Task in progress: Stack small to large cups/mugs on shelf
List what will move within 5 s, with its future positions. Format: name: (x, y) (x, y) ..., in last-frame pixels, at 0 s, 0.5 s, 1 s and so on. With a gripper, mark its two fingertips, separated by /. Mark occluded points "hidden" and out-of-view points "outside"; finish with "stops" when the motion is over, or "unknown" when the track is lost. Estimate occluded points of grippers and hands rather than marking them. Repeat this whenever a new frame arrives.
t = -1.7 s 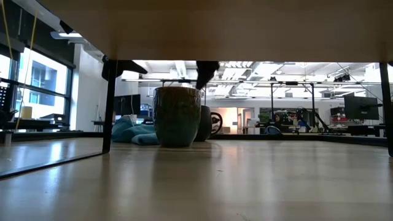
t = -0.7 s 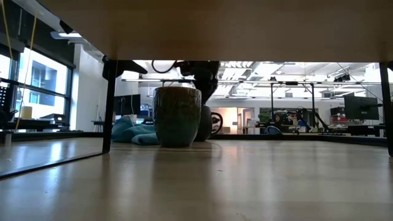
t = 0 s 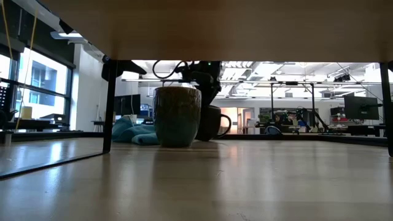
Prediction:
black mug: (206, 123) (220, 113) (230, 106) (228, 112) (226, 118) (225, 122) stops
right gripper: (199, 115)/(202, 115) (210, 107)/(213, 106) (218, 100)/(221, 100) (214, 106)/(217, 105) (211, 111)/(214, 110) (207, 111)/(213, 111) (206, 105)/(214, 106) (208, 101)/(215, 102) (212, 98)/(217, 99) (216, 95)/(219, 95) (218, 96)/(220, 95)

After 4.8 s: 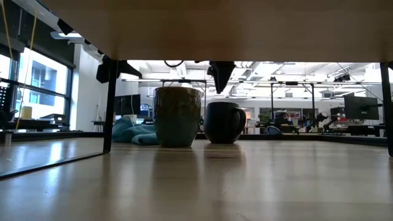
black mug: (224, 123) (224, 123) (224, 123) (224, 123) (225, 120) (227, 115) (224, 96) (220, 76) (216, 60) (215, 44) hidden
right gripper: (218, 93)/(220, 93) (218, 99)/(220, 98) (217, 105)/(220, 104) (217, 110)/(220, 109) (222, 112)/(225, 111) (225, 107)/(227, 106) (223, 86)/(226, 85) (219, 66)/(222, 65) (217, 49)/(219, 48) (216, 33)/(218, 32) outside

